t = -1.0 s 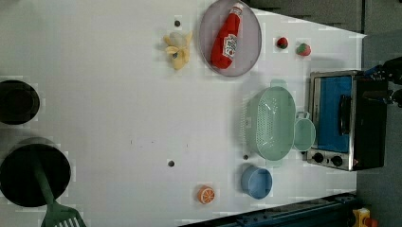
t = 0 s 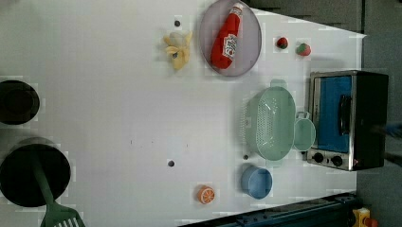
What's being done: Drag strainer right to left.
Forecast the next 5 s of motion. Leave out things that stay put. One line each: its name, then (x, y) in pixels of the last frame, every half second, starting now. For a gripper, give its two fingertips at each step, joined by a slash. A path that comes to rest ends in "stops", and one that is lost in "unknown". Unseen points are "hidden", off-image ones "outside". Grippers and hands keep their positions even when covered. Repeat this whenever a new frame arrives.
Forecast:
green oval strainer: (270, 124) (270, 124) (270, 123) (266, 121) (263, 119) (246, 120) (226, 129) (208, 129) (191, 125) (175, 124) (164, 124)
black robot gripper: (371, 129)/(379, 156) (287, 127)/(299, 152) (262, 111)/(270, 136) (256, 108)/(263, 133) (251, 105)/(256, 130) (231, 106)/(235, 132) (206, 114)/(211, 140) (188, 112)/(192, 141) (169, 108)/(174, 137) (151, 106)/(156, 137) (142, 105)/(146, 137)

